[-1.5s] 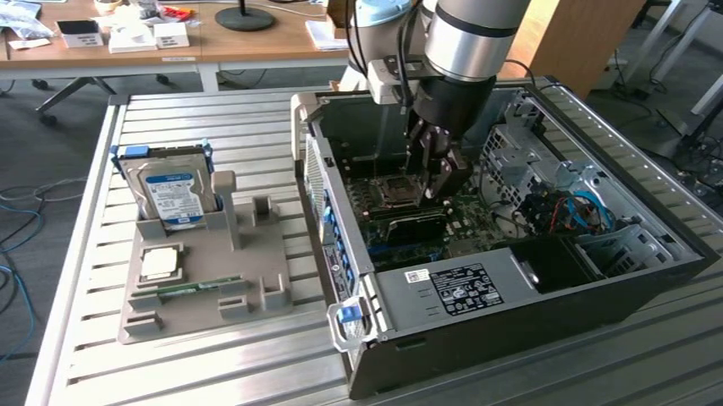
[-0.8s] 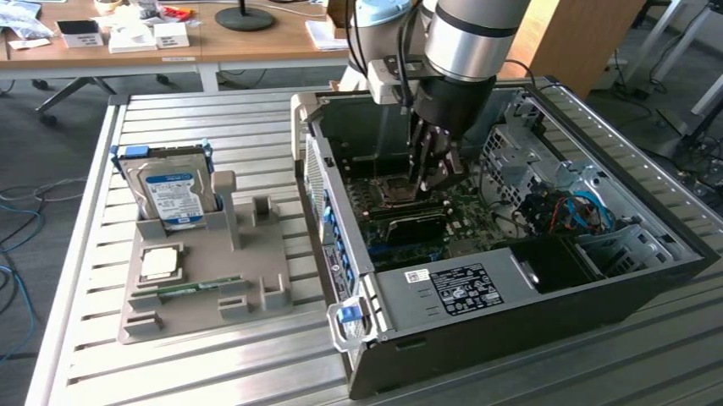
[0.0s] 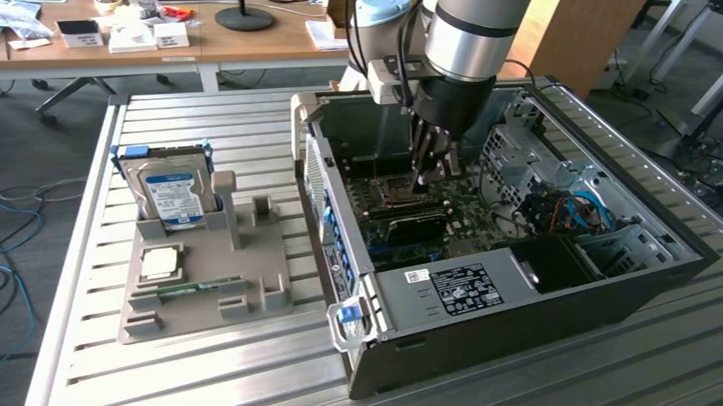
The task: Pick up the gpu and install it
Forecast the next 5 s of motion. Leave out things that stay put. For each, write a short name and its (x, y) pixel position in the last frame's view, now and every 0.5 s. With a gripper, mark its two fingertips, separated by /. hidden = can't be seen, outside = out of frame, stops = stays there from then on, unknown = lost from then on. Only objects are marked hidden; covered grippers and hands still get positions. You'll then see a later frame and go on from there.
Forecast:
gripper: (417, 190)/(417, 191) (417, 190)/(417, 191) (417, 190)/(417, 190) (415, 189)/(416, 190) (414, 192)/(414, 192) (413, 194)/(413, 195) (413, 195)/(413, 195) (412, 199)/(412, 199) (411, 202)/(411, 202) stops

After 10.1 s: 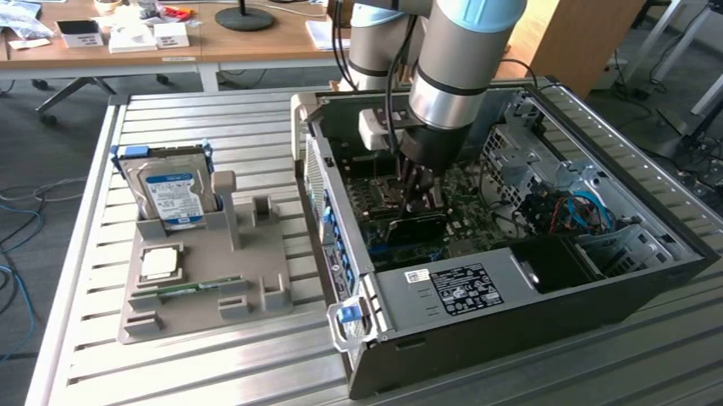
gripper: (406, 215)/(406, 216) (406, 216)/(406, 216) (406, 216)/(406, 217) (406, 217)/(406, 217) (405, 217)/(406, 217) (405, 217)/(405, 217) (405, 217)/(405, 217) (407, 212)/(407, 213) (409, 205)/(409, 206) (411, 196)/(411, 197) (413, 188)/(413, 189)

